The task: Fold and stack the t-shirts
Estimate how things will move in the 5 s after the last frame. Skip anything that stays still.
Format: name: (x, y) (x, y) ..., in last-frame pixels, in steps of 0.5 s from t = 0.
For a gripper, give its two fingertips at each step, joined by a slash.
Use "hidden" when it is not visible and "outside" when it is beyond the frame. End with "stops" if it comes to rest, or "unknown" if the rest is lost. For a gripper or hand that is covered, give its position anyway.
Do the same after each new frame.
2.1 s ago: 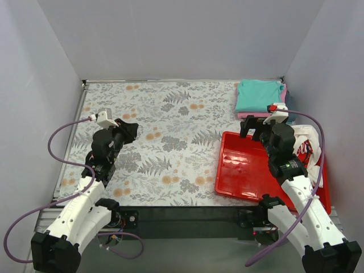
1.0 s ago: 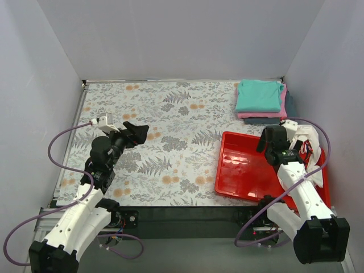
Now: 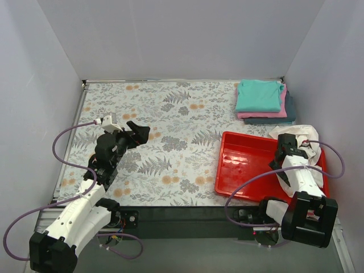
white Coca-Cola t-shirt: (299, 156) (298, 155) (298, 155) (298, 155) (298, 152) (289, 141) (255, 126) (222, 128) (189, 130) (179, 131) (179, 131)
robot's left gripper: (133, 131)/(149, 127) (132, 131)/(149, 127) (132, 131)/(148, 126) (131, 131)/(148, 126) (131, 131)/(148, 126) (133, 132)/(149, 127) (133, 133)/(150, 128) (129, 132)/(146, 125) (126, 132)/(143, 124) (125, 129)/(142, 120) (126, 130)/(142, 120)
robot's right gripper: (278, 172)/(290, 184) (289, 154)/(290, 156) (284, 157)/(300, 175) (290, 166)/(302, 187) (292, 165)/(294, 168) (291, 138)/(293, 140) (238, 103)/(241, 103) (179, 66)/(182, 65) (189, 115)/(205, 108) (181, 115)/(195, 107) (166, 128)/(174, 123)

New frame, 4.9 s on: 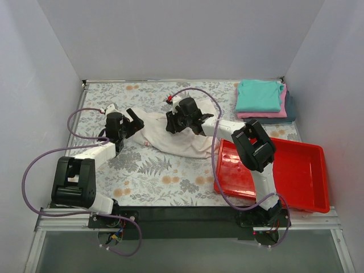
white Coca-Cola t-shirt: (179, 131) (178, 135) (177, 143) (176, 144) (175, 145) (175, 144) (173, 142) (165, 115) (156, 89) (156, 109) (156, 125)
robot's left gripper: (127, 130)/(143, 121) (132, 128)/(146, 119) (139, 137)/(150, 130) (150, 141)/(161, 136) (156, 142)/(157, 141) (142, 135)/(144, 134) (139, 134)/(141, 133) (136, 128)/(139, 127) (94, 66)/(96, 65) (102, 136)/(115, 123) (131, 108)/(147, 101)
robot's right gripper: (167, 128)/(171, 126) (172, 137)/(173, 136) (176, 159)/(177, 158) (175, 158)/(176, 157) (176, 157)/(178, 156) (185, 135)/(190, 132) (194, 142)/(200, 139) (197, 138)/(198, 137) (206, 64)/(208, 63) (210, 135)/(212, 134) (195, 141)/(196, 140)

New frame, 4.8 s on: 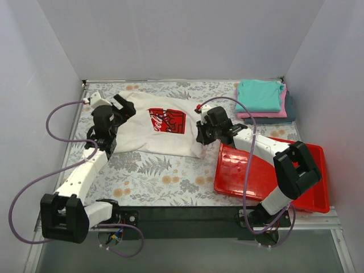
robot's left gripper: (116, 113)/(132, 103) (142, 110)/(157, 105) (143, 106)/(154, 103) (141, 111)/(149, 109) (141, 113)/(150, 110) (144, 112)/(147, 111) (130, 109)/(133, 108) (99, 120)/(101, 118) stops
robot's right gripper: (197, 139)/(199, 138) (195, 142)/(197, 141) (195, 142)/(197, 141) (195, 144)/(197, 143) (195, 145)/(196, 144) (195, 145)/(196, 145) (199, 143)/(201, 142) (202, 139)/(205, 138) (196, 143)/(203, 140) (185, 149)/(191, 146) (192, 145)/(194, 144)

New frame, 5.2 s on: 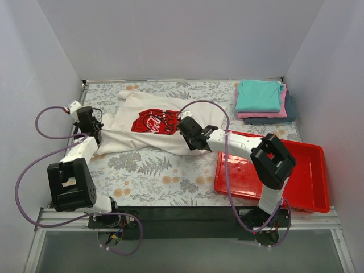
white Coca-Cola t-shirt: (158, 123) (158, 133) (158, 133) (158, 133) (158, 133) (157, 131) (153, 124) (147, 111) (145, 108) (151, 116) (156, 123)
robot's left gripper: (91, 126)/(93, 124) (83, 133)/(85, 131) (84, 131)/(86, 129) (86, 130)/(87, 128) (86, 130)/(88, 128) (87, 130)/(88, 128) (89, 126)/(91, 124) (91, 97)/(93, 95) (68, 73)/(71, 71) (57, 64)/(61, 63) (89, 64)/(91, 63)
robot's right gripper: (193, 143)/(195, 142) (199, 173)/(202, 171) (190, 164)/(197, 160) (186, 157)/(192, 153) (185, 157)/(189, 154) (186, 157)/(187, 156) (194, 138)/(196, 137) (201, 103)/(203, 102) (212, 84)/(214, 82) (239, 87)/(241, 84) (207, 78)/(209, 76)

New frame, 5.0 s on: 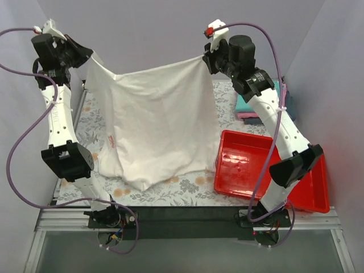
white Coca-Cola t-shirt: (156, 123) (131, 69) (139, 86) (148, 108) (156, 126) (156, 126) (156, 125) (159, 123) stops
robot's left gripper: (90, 51)/(92, 49) (62, 17)/(65, 17) (111, 140)/(113, 138) (114, 141)/(124, 133) (118, 132)/(131, 122) (122, 124)/(136, 114) (128, 119)/(142, 110) (132, 115)/(146, 107) (138, 109)/(152, 102) (139, 101)/(156, 96) (130, 134)/(147, 129)
robot's right gripper: (203, 57)/(204, 56) (209, 47)/(211, 46) (203, 127)/(204, 126) (205, 148)/(207, 146) (197, 140)/(210, 132) (185, 137)/(195, 130) (187, 138)/(196, 132) (189, 139)/(197, 135) (192, 135)/(201, 131) (194, 137)/(203, 132) (198, 141)/(207, 136)

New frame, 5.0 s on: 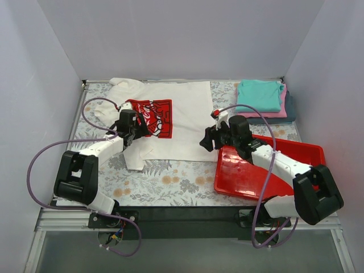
robot's left gripper: (132, 134)/(146, 130) (132, 137)/(135, 136) (117, 150)/(118, 148) (109, 163)/(112, 150) (117, 157)/(129, 143) (128, 159)/(142, 150) (129, 160)/(139, 154) (131, 158)/(133, 156) (118, 143)/(120, 141) (102, 137)/(104, 135) (96, 132)/(99, 130)
robot's right gripper: (200, 142)/(208, 137) (200, 144)/(209, 138) (193, 139)/(200, 133) (191, 140)/(197, 134) (190, 143)/(197, 137) (190, 146)/(197, 141) (190, 147)/(196, 141) (190, 147)/(196, 142) (191, 146)/(198, 140) (192, 146)/(201, 142) (181, 139)/(189, 135)

